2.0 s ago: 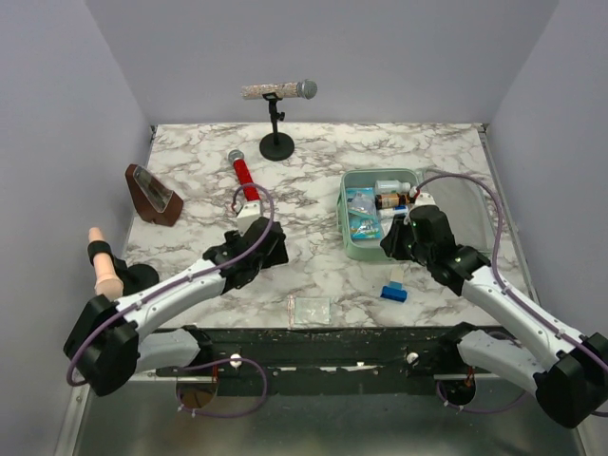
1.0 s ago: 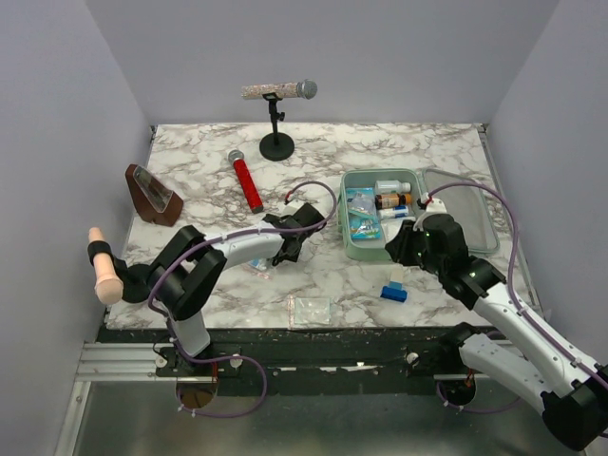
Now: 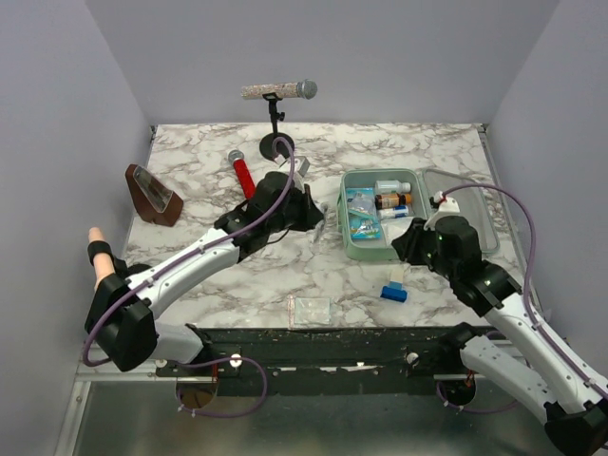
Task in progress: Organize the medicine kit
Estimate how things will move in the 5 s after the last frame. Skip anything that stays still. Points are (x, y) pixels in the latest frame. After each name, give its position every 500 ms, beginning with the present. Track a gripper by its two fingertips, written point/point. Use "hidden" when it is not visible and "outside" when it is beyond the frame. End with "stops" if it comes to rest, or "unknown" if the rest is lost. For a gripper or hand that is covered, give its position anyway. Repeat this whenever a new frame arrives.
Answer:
mint green medicine case: (418, 214) (418, 214) (418, 214) (418, 214) (417, 214) (410, 216) (403, 218) (390, 223) (367, 236) stops
clear packet with blue contents: (319, 220) (367, 220) (370, 222) (363, 227) (361, 227) (356, 228) (351, 228) (340, 232) (317, 240) stops
robot's left gripper: (323, 216)/(323, 216) (374, 206)/(374, 206) (376, 210)/(376, 210) (358, 225)/(362, 224) (330, 218)/(347, 218) (296, 236)/(312, 236) (286, 240)/(302, 239) (264, 248)/(286, 243) (254, 252)/(276, 246) (253, 240)/(281, 233) (279, 210)/(307, 209)
robot's right gripper: (394, 241)/(401, 241) (403, 241)/(411, 241) (403, 243)/(411, 243) (403, 243)/(411, 243) (395, 239)/(403, 240) (361, 229)/(365, 229) (346, 229)/(352, 229) (312, 232)/(318, 230) (289, 249)/(296, 245) (325, 204)/(339, 200) (360, 249)/(375, 247)

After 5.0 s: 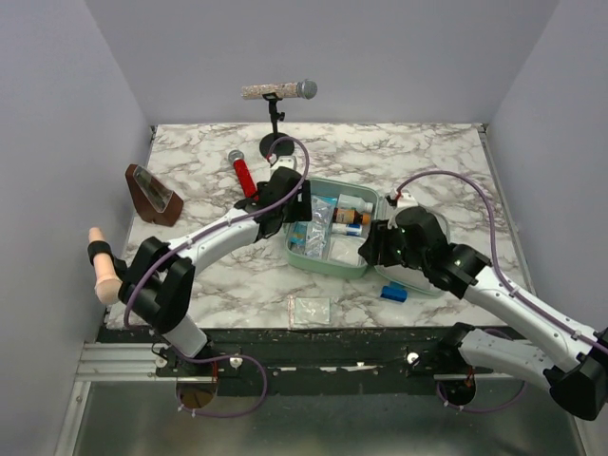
mint green medicine case: (367, 236) (367, 236) (353, 228) (342, 220) (342, 220) (343, 218) (346, 214) (332, 202) (325, 200) stops
clear packet with blue contents: (314, 239) (314, 239) (305, 241) (297, 243) stops
robot's left gripper: (279, 209)/(306, 209) (278, 212)/(296, 212) (261, 229)/(275, 226) (257, 236)/(272, 232) (259, 233)/(274, 229) (257, 238)/(272, 232) (257, 240)/(272, 235) (258, 242)/(273, 237) (259, 243)/(275, 238) (272, 258)/(293, 255) (283, 295)/(310, 300)
robot's right gripper: (360, 250)/(374, 247) (359, 280)/(371, 276) (366, 274)/(379, 272) (363, 245)/(379, 245) (362, 243)/(386, 251) (366, 239)/(381, 255) (372, 217)/(388, 232) (363, 184)/(384, 185) (352, 176)/(366, 174) (355, 179)/(374, 177) (355, 177)/(374, 175)

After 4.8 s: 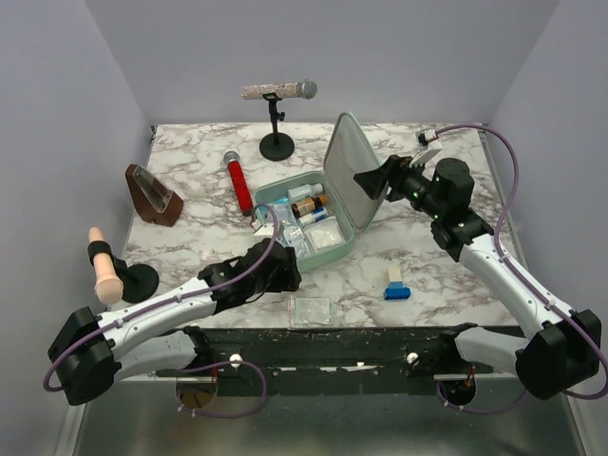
small clear zip bag: (311, 311) (311, 311) (314, 312) (311, 312) (296, 307) hidden hidden hidden hidden hidden (314, 182)
robot's left gripper: (279, 277)/(301, 278) (280, 303)/(309, 310) (296, 304)/(307, 307) (293, 310)/(293, 310) (297, 285)/(297, 285) (283, 282)/(314, 289) (292, 307)/(315, 319) (298, 311)/(312, 321) (303, 308)/(303, 308) (311, 273)/(311, 273) (318, 190)/(318, 190)
robot's right gripper: (356, 176)/(375, 173) (355, 178)/(374, 175) (355, 184)/(375, 182) (356, 185)/(375, 183) (355, 180)/(374, 179) (353, 181)/(371, 180) (353, 190)/(372, 189) (354, 190)/(372, 190) (354, 190)/(373, 190) (359, 186)/(379, 189) (365, 155)/(382, 163)

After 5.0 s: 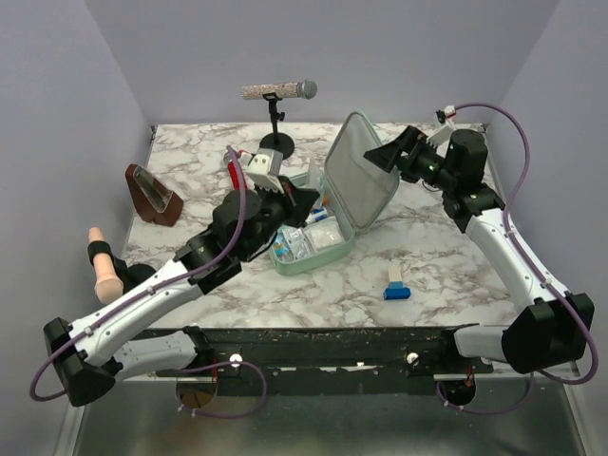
mint green medicine case: (329, 199) (324, 200) (323, 200) (323, 200) (321, 201) (308, 216) (304, 221) (304, 221) (307, 220) (333, 217) (333, 216)
small clear zip bag: (314, 181) (352, 152) (355, 162) (355, 164) (355, 165) hidden hidden hidden hidden hidden hidden
robot's left gripper: (318, 191)/(318, 191) (353, 143)/(353, 143) (358, 146)/(358, 146) (347, 147)/(359, 142) (298, 152)/(325, 145) (231, 217)/(259, 205) (235, 212)/(264, 199) (244, 230)/(270, 217) (266, 223)/(291, 216) (298, 192)/(323, 200) (261, 196)/(290, 191)
robot's right gripper: (366, 155)/(382, 163) (363, 167)/(376, 172) (363, 170)/(375, 175) (363, 170)/(375, 175) (363, 173)/(376, 176) (321, 222)/(335, 208) (346, 216)/(367, 217) (336, 215)/(356, 219) (334, 240)/(351, 240) (340, 255)/(360, 254) (374, 192)/(398, 202)

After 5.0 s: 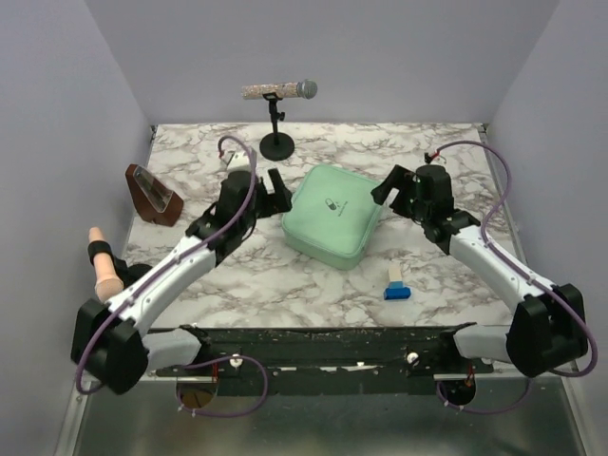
mint green medicine case: (333, 216) (333, 216) (334, 220) (310, 226) (299, 232) (299, 231) (301, 233) (302, 230) stops
robot's left gripper: (261, 198)/(290, 193) (269, 258)/(294, 253) (285, 256)/(310, 251) (240, 251)/(265, 238) (218, 228)/(244, 214) (253, 232)/(278, 222) (280, 230)/(305, 223) (283, 239)/(309, 232) stops
robot's right gripper: (375, 191)/(399, 202) (384, 150)/(398, 161) (364, 186)/(376, 196) (348, 220)/(362, 227) (351, 226)/(368, 229) (335, 264)/(354, 259) (335, 268)/(355, 263) (358, 258)/(380, 256) (338, 265)/(360, 257) (338, 256)/(360, 250) (354, 254)/(375, 248)

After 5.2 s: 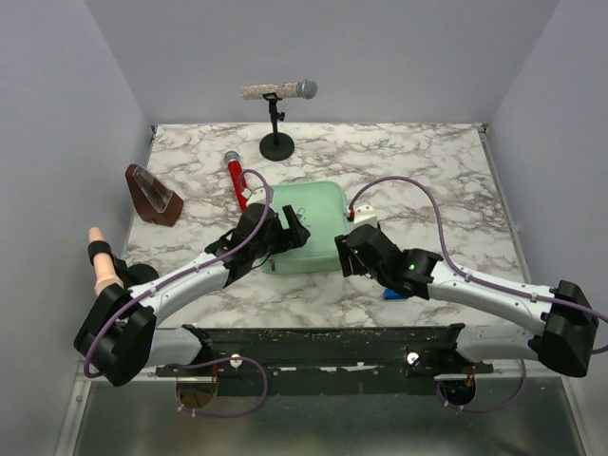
mint green medicine case: (301, 227) (301, 227) (301, 227) (301, 227) (301, 227) (301, 227) (300, 226) (295, 228) (287, 232) (287, 235) (306, 235)
robot's left gripper: (283, 238)/(307, 233) (282, 238)/(307, 233) (282, 238)/(306, 232) (280, 239)/(304, 233) (278, 240)/(301, 234) (277, 240)/(301, 234) (274, 240)/(298, 233) (260, 252)/(285, 243) (247, 281)/(272, 269) (256, 273)/(280, 259) (269, 259)/(289, 249)
robot's right gripper: (341, 257)/(361, 249) (343, 256)/(364, 249) (352, 255)/(373, 248) (336, 263)/(353, 254) (346, 262)/(358, 256) (345, 260)/(355, 254) (347, 258)/(348, 257) (345, 263)/(346, 263) (318, 277)/(319, 276) (314, 284)/(315, 283) (332, 286)/(334, 285)

